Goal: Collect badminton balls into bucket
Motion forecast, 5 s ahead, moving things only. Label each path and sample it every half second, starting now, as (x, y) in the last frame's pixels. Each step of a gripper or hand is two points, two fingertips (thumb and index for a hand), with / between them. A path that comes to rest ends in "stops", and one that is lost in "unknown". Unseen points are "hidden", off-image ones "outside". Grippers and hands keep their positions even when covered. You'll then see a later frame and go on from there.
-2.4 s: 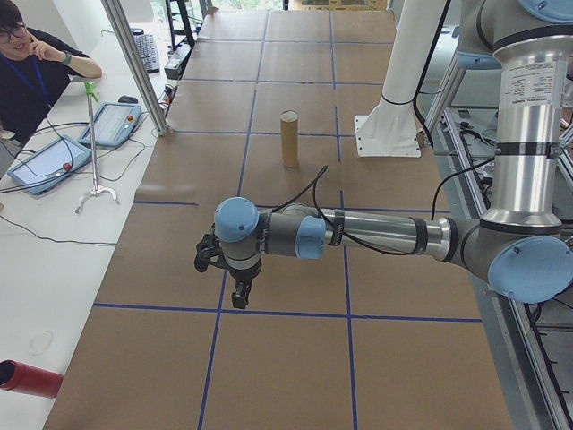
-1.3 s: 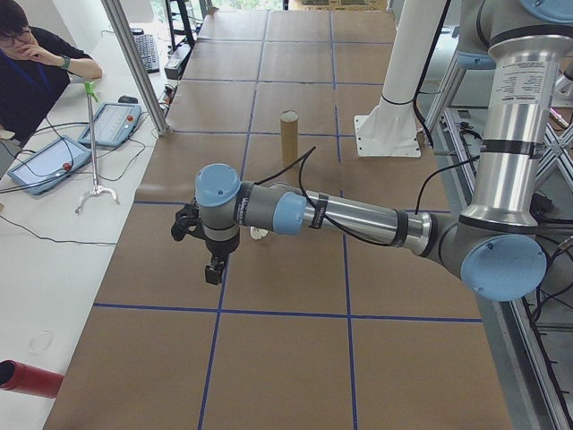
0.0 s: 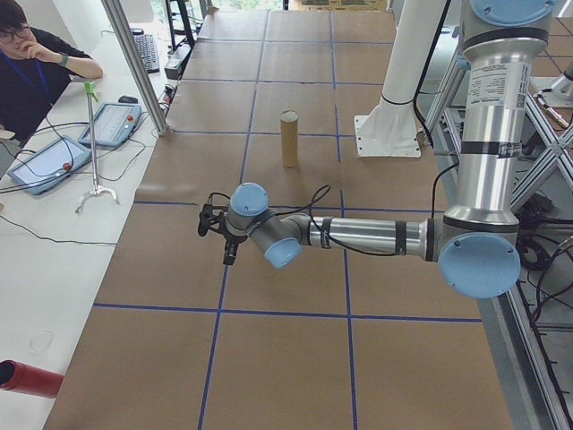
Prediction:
white shuttlecock: hidden hidden (259, 232) (259, 232) (259, 232) (264, 223) (267, 202) (265, 175) (268, 149) (276, 124) (283, 99)
robot gripper: (227, 264)/(230, 260) (245, 252)/(246, 246) (258, 243)/(259, 235) (262, 240)/(262, 232) (264, 237)/(263, 231) (269, 228)/(268, 222) (269, 204)/(269, 200) (264, 173)/(266, 170) (266, 145)/(268, 142) (272, 121)/(274, 117) (278, 97)/(279, 92)
hand on the right: (24, 47)/(13, 39) (26, 47)/(22, 35) (27, 48)/(25, 35) (25, 50)/(11, 46) (23, 52)/(19, 41) (26, 51)/(24, 38) (28, 49)/(22, 38) (30, 45)/(19, 40) (31, 43)/(20, 39) (31, 42)/(24, 36) (31, 41)/(29, 34)

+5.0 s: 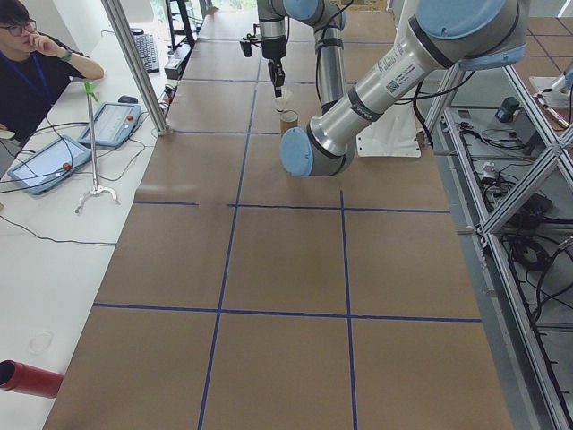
white shuttlecock: (283, 99) (285, 101) (288, 103) (289, 107) (289, 112) stops
robot gripper: (278, 97)/(279, 92) (281, 99)/(282, 95) (284, 102)/(286, 97) (286, 105)/(287, 100) (286, 109)/(287, 104) (274, 113)/(276, 109) (245, 139)/(247, 135) (211, 216)/(216, 216) (210, 265)/(215, 265) (234, 293)/(238, 290) (258, 322)/(261, 316)
hand on the right: (31, 41)/(29, 34) (31, 42)/(28, 35) (31, 42)/(27, 36) (31, 42)/(27, 37) (31, 42)/(27, 37) (31, 43)/(28, 35) (41, 52)/(40, 43) (73, 75)/(79, 78) (86, 85)/(94, 94) (85, 86)/(92, 96) (83, 88)/(90, 99)

